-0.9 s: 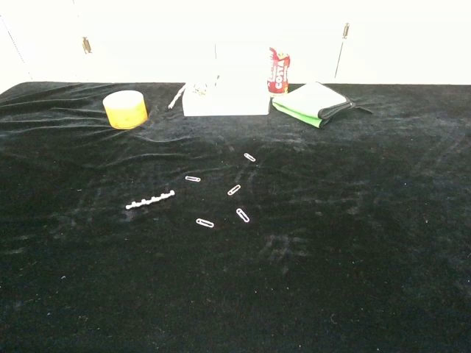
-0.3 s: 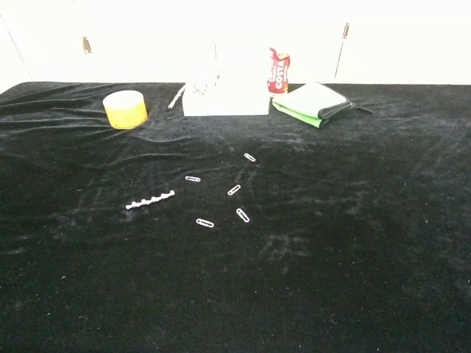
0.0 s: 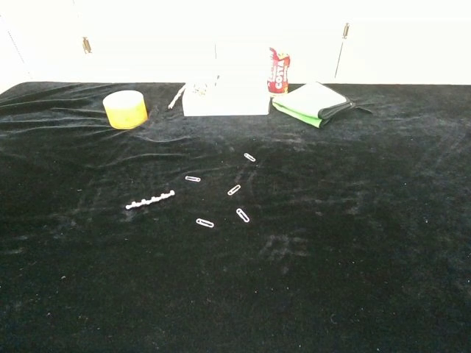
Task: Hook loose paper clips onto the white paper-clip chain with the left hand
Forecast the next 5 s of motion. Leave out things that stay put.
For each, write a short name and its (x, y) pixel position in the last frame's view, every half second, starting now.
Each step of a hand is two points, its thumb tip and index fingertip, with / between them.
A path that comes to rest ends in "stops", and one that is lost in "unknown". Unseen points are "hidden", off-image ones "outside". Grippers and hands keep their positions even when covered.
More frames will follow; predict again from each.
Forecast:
white beaded chain: (150, 200) (150, 200) (150, 200) (150, 200) (150, 200) (147, 196) (137, 185) (133, 176) (135, 161) (159, 159) (177, 164)
left robot hand: outside (51, 193)/(38, 179) (111, 199)/(102, 186) (138, 204)/(129, 193) (144, 209)/(137, 201) (140, 205)/(134, 201) (132, 188)/(126, 186) (129, 176)/(122, 174) (130, 161)/(124, 158) (154, 159)/(149, 156) (171, 164)/(167, 161)

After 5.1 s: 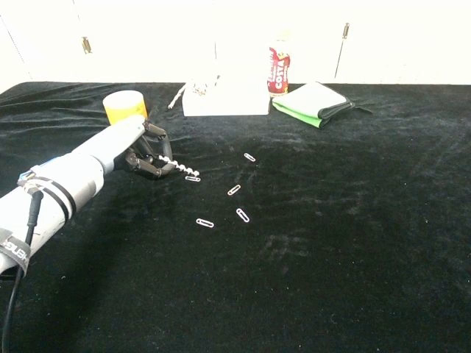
white beaded chain: (179, 165) (182, 169) (189, 161) (222, 176) (230, 174) (223, 176) (213, 165) (166, 132) (146, 138) (161, 182) (164, 191)
paper clip: (193, 179) (195, 177) (204, 169) (235, 185) (242, 183) (236, 185) (226, 174) (183, 140) (162, 146) (148, 177) (146, 183)
paper clip: (234, 190) (234, 190) (234, 190) (234, 190) (234, 190) (233, 190) (227, 183) (184, 150) (166, 155) (146, 180) (142, 185)
left robot hand: (174, 165)/(169, 163) (177, 168)/(172, 165) (183, 160)/(179, 157) (217, 174)/(213, 170) (225, 173)/(222, 168) (218, 175)/(214, 171) (208, 164)/(204, 161) (159, 132)/(154, 127) (141, 137)/(135, 132) (129, 146)/(121, 83) outside

